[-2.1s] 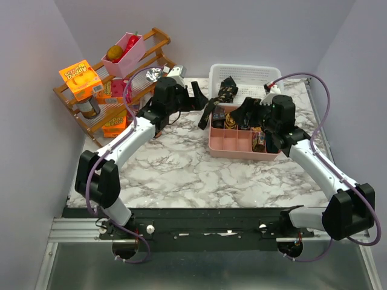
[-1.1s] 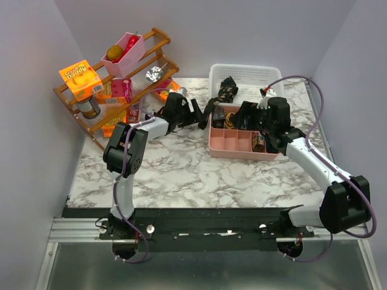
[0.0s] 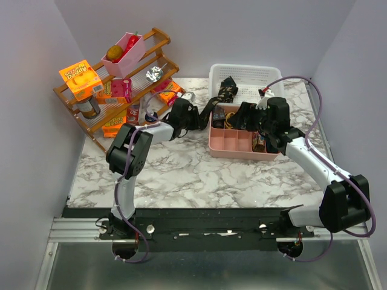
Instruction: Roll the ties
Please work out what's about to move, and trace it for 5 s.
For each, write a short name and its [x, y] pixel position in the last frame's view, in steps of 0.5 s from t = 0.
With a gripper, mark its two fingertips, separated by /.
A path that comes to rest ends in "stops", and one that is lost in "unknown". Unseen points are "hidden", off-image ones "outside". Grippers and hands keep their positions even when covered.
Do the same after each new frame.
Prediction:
robot's left gripper: [198, 123]/[202, 123] [201, 109]/[206, 110] [209, 125]/[214, 125] [202, 125]/[213, 122] [206, 131]/[213, 125] [210, 126]/[211, 126] [206, 122]/[206, 122] [203, 122]/[203, 122] [201, 126]/[201, 126] stops
robot's right gripper: [228, 120]/[244, 121] [227, 120]/[243, 121] [225, 122]/[241, 123] [224, 123]/[239, 124] [223, 123]/[238, 125] [223, 124]/[238, 125] [219, 119]/[232, 122] [208, 114]/[216, 120] [200, 112]/[204, 118] [197, 113]/[201, 120] [197, 111]/[198, 114]

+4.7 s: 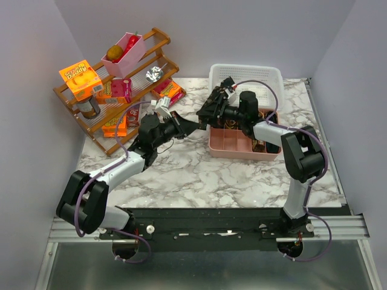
robot's left gripper: [199, 124]/[199, 124] [198, 129]/[198, 129] [196, 126]/[196, 126] [196, 125]/[196, 125] [196, 126]/[196, 126] [190, 127]/[191, 127] [185, 114]/[192, 112] [199, 107]/[202, 105] [207, 114]/[209, 110] [213, 113]/[213, 112] [211, 112]/[211, 112]
robot's right gripper: [197, 113]/[200, 121] [197, 112]/[198, 113] [199, 110]/[198, 119] [198, 118]/[196, 127] [196, 113]/[193, 120] [195, 117]/[195, 117] [209, 102]/[209, 102] [219, 102]/[219, 102] [219, 101]/[219, 101] [219, 102]/[219, 102] [214, 103]/[217, 106]

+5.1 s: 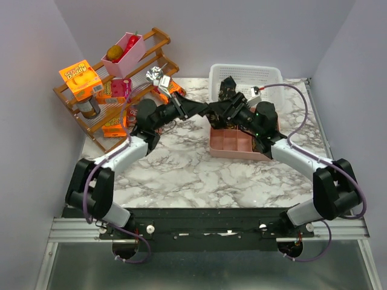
dark floral tie: [222, 101] [215, 104] [212, 101] [204, 104] [198, 107] [196, 111] [192, 114] [230, 118] [251, 139] [251, 152] [246, 156]
robot's left gripper: [206, 104]/[206, 104] [190, 118]/[190, 118] [179, 105]/[179, 105] [169, 98]/[169, 98] [162, 106]/[162, 106] [163, 116]/[163, 116] [165, 126]/[165, 126] [182, 115]/[182, 115] [221, 120]/[221, 120] [213, 137]/[213, 137] [198, 137]/[198, 137]
robot's right gripper: [210, 104]/[217, 112] [210, 118]/[220, 125] [209, 119]/[219, 127] [211, 111]/[218, 121] [206, 104]/[212, 115] [203, 98]/[208, 109] [208, 100]/[208, 100] [257, 86]/[257, 86] [291, 118]/[291, 118] [281, 138]/[282, 138] [281, 146]/[281, 146]

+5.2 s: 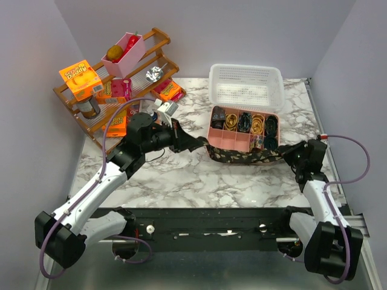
dark floral tie: [244, 157] [247, 167] [244, 167] [240, 160] [235, 158] [230, 163] [224, 173] [223, 168] [222, 165] [222, 168] [222, 170]
pink divided organizer tray: [244, 135] [243, 135] [241, 134] [237, 130] stops
robot's left gripper: [199, 141]/[199, 141] [196, 143]/[196, 143] [196, 142]/[196, 142] [195, 138]/[195, 138] [189, 138]/[189, 138] [176, 146]/[176, 146] [172, 153]/[172, 153] [161, 157]/[161, 157] [158, 159]/[158, 159] [156, 167]/[156, 167] [138, 176]/[153, 170]
robot's right gripper: [282, 149]/[282, 149] [277, 158]/[278, 158] [275, 156]/[276, 156] [273, 146]/[273, 146] [274, 145]/[274, 145] [273, 153]/[273, 153] [270, 168]/[270, 170] [260, 159]/[267, 170] [259, 157]/[271, 168] [262, 150]/[274, 160] [262, 148]/[275, 158]

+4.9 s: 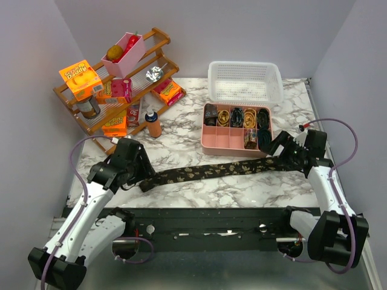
robot's left gripper: [142, 177]/[155, 172] [148, 158]/[162, 153] [191, 158]/[191, 158] [196, 162]/[196, 162] [195, 168]/[195, 168] [195, 167]/[195, 167] [195, 166]/[195, 166] [195, 166]/[195, 166] [195, 166]/[195, 166] [194, 165]/[194, 165] [194, 148]/[200, 148]
robot's right gripper: [262, 148]/[275, 158] [265, 147]/[278, 158] [278, 145]/[292, 157] [283, 150]/[297, 163] [284, 151]/[294, 161] [283, 155]/[288, 160] [286, 157]/[286, 157] [295, 154]/[295, 154] [303, 156]/[303, 156] [299, 151]/[313, 167] [279, 134]/[296, 146]

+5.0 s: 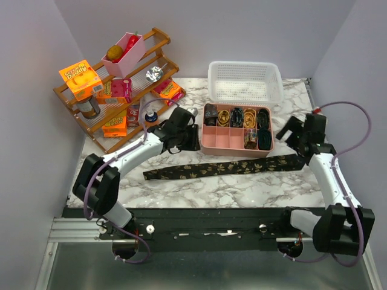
pink divided organizer tray: [237, 130] [237, 130] [229, 130] [228, 130] [226, 130] [228, 130] [239, 129] [243, 128] stops
robot's left gripper: [194, 148]/[200, 148] [181, 162]/[183, 162] [174, 181]/[174, 181] [177, 179]/[177, 179] [177, 175]/[177, 175] [177, 172]/[177, 172] [178, 171]/[178, 171] [184, 174]/[184, 174] [190, 185]/[190, 185] [190, 177]/[190, 177] [185, 172]/[185, 172]
robot's right gripper: [279, 134]/[296, 146] [205, 145]/[222, 141] [175, 145]/[189, 138] [178, 150]/[192, 143] [170, 137]/[184, 129] [176, 141]/[176, 141] [194, 144]/[194, 144] [199, 147]/[199, 147] [193, 156]/[193, 156] [191, 158]/[191, 158] [187, 161]/[187, 161]

